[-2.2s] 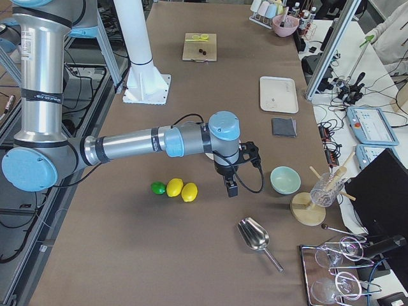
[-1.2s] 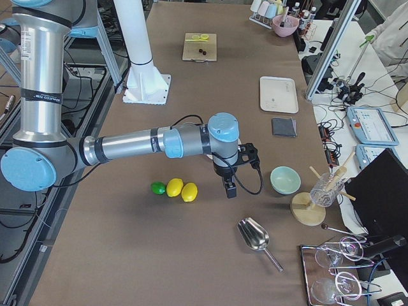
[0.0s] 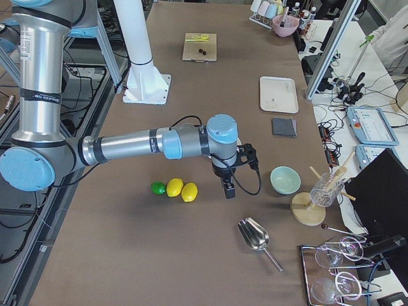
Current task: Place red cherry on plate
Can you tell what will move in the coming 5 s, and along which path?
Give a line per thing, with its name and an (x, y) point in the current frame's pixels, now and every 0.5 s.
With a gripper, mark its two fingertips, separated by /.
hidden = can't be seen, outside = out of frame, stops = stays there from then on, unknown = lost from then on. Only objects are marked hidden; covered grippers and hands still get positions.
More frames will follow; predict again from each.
robot's left gripper: outside (225, 5)/(221, 9) (218, 24)/(214, 28) (208, 38)/(205, 42) (201, 45)/(198, 50) (200, 48)/(198, 52) (200, 49)/(199, 52) (200, 50)/(199, 52) (200, 50)/(200, 51) (202, 52)/(201, 52) (203, 55)/(203, 55)
robot's right gripper: (222, 175)/(229, 195) (221, 174)/(227, 194) (218, 173)/(225, 192) (217, 171)/(224, 190) (216, 170)/(223, 189) (215, 172)/(222, 191) (214, 173)/(220, 192) (214, 174)/(221, 193) (221, 167)/(227, 186) (231, 147)/(236, 164) (230, 151)/(235, 167)

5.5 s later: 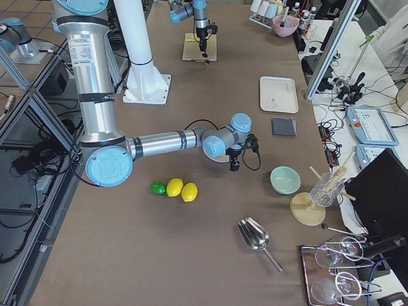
white round plate: (221, 147) (221, 137) (221, 127) (221, 116) (212, 100) (204, 85) stops
robot's left gripper: (204, 56)/(204, 56) (204, 56)/(204, 57) (204, 56)/(204, 57) (206, 60)/(206, 60) (207, 63)/(207, 64) (206, 66)/(206, 67) (203, 70)/(203, 71) (200, 73)/(200, 74) (198, 77)/(198, 78) (197, 77)/(197, 80) (206, 68)/(205, 74)
robot's right gripper: (227, 155)/(231, 169) (225, 158)/(227, 166) (224, 157)/(224, 158) (223, 129)/(223, 130) (210, 102)/(210, 103) (202, 94)/(202, 95) (203, 92)/(203, 95) (211, 86)/(209, 99) (212, 93)/(210, 106) (212, 97)/(211, 111) (218, 106)/(218, 120)

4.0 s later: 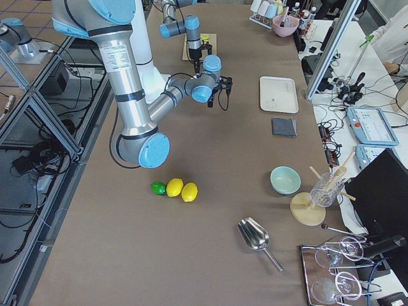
robot's left gripper: (198, 77)/(198, 78) (197, 77)/(197, 81) (205, 69)/(204, 75) (225, 47)/(223, 54) (236, 15)/(231, 21) outside/(226, 2) stops
robot's right gripper: (212, 92)/(210, 106) (212, 97)/(211, 110) (217, 105)/(217, 118) (221, 124)/(223, 138) (220, 144)/(225, 160) (217, 173)/(223, 191) (218, 188)/(224, 207) (220, 190)/(226, 210) stops

